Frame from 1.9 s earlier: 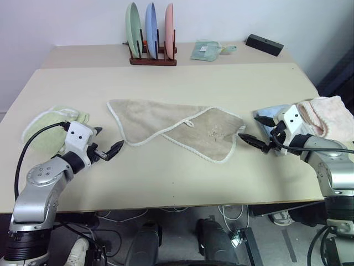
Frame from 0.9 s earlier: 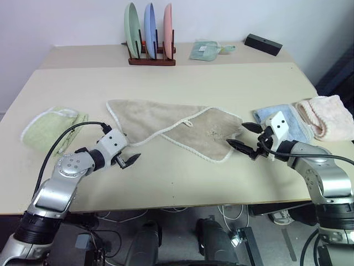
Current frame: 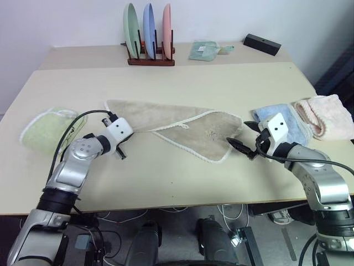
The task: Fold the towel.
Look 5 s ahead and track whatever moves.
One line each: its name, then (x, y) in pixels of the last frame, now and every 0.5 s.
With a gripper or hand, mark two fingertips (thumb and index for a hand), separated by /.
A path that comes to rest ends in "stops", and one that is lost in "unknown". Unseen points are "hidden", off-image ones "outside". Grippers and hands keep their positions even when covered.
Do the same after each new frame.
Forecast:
beige towel: (178, 126) (176, 130) (174, 131) (166, 68) (163, 99) (165, 145) (168, 153) (168, 152) (167, 150) stops
left gripper: (132, 132)/(134, 133) (118, 141)/(121, 142) (117, 146)/(119, 147) (89, 50)/(90, 52) (89, 100)/(92, 101) (88, 155)/(91, 158) (99, 146)/(103, 148) (100, 133)/(105, 135) (94, 120)/(102, 122) (112, 121)/(127, 131) (165, 136)/(175, 154)
right gripper: (243, 122)/(226, 139) (248, 108)/(232, 123) (232, 112)/(230, 116) (252, 39)/(251, 42) (244, 94)/(243, 97) (251, 148)/(249, 153) (245, 145)/(242, 149) (246, 136)/(241, 142) (252, 125)/(246, 136) (249, 136)/(243, 145) (230, 167)/(227, 169)

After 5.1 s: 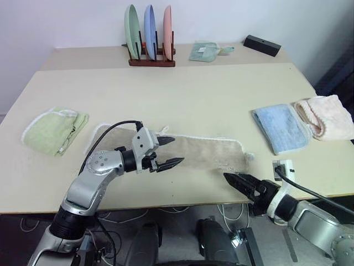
beige towel: (166, 149) (170, 148) (174, 147) (177, 147) (177, 148) (184, 148) (195, 146) (173, 149) stops
left gripper: (175, 139)/(184, 158) (177, 143)/(186, 162) (177, 143)/(186, 162) (176, 143)/(186, 162) (177, 142)/(187, 160) (178, 140)/(188, 158) (179, 138)/(189, 157) (158, 128)/(169, 144) (157, 131)/(167, 147) (154, 131)/(165, 146) (147, 141)/(160, 154)
right gripper: (226, 173)/(223, 174) (236, 161)/(234, 163) (248, 151)/(247, 154) (256, 143)/(256, 147) (253, 159)/(255, 163) (255, 153)/(256, 157) (265, 145)/(265, 148) (199, 148)/(199, 151) (194, 157)/(192, 160) (211, 133)/(209, 136) (200, 137)/(196, 143)

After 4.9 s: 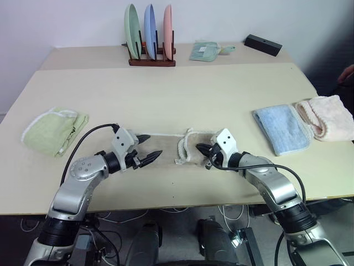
beige towel: (174, 150) (174, 150) (161, 146) (149, 142) (148, 141) (156, 145) (159, 146) (159, 146) (157, 147) (158, 146) (163, 140)
left gripper: (150, 136)/(163, 151) (132, 163)/(150, 169) (117, 145)/(130, 150) (102, 127)/(110, 130) (114, 110)/(116, 112) (158, 138)/(163, 143) (155, 136)/(161, 140) (144, 131)/(150, 134) (145, 143)/(151, 147) (131, 136)/(137, 140) (134, 137)/(140, 141)
right gripper: (197, 144)/(195, 146) (213, 108)/(197, 130) (211, 118)/(197, 142) (209, 129)/(197, 153) (208, 138)/(197, 162) (210, 138)/(198, 161) (204, 128)/(194, 147) (179, 130)/(173, 140) (177, 142)/(171, 150) (195, 132)/(181, 149) (189, 131)/(182, 141)
human hand: (343, 78)/(338, 82) (334, 75)/(329, 79) (331, 74)/(327, 77) (329, 72)/(325, 76) (327, 71)/(323, 75) (324, 69)/(319, 73) (322, 69)/(318, 73) (321, 69)/(317, 73) (321, 69)/(316, 74) (317, 69)/(313, 74) (317, 69)/(312, 74)

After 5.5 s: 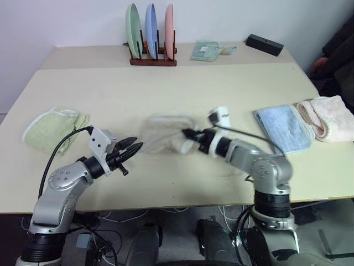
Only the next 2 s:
beige towel: (168, 135) (287, 120) (310, 110) (311, 99) (305, 115)
left gripper: (137, 138)/(143, 142) (157, 131)/(163, 136) (163, 131)/(168, 136) stops
right gripper: (183, 130)/(184, 134) (298, 126)/(292, 130) (319, 108)/(316, 112) (324, 93)/(321, 97) (327, 109)/(323, 114)
human hand: (316, 69)/(311, 74) (326, 71)/(321, 75) outside outside (350, 84)/(346, 86)

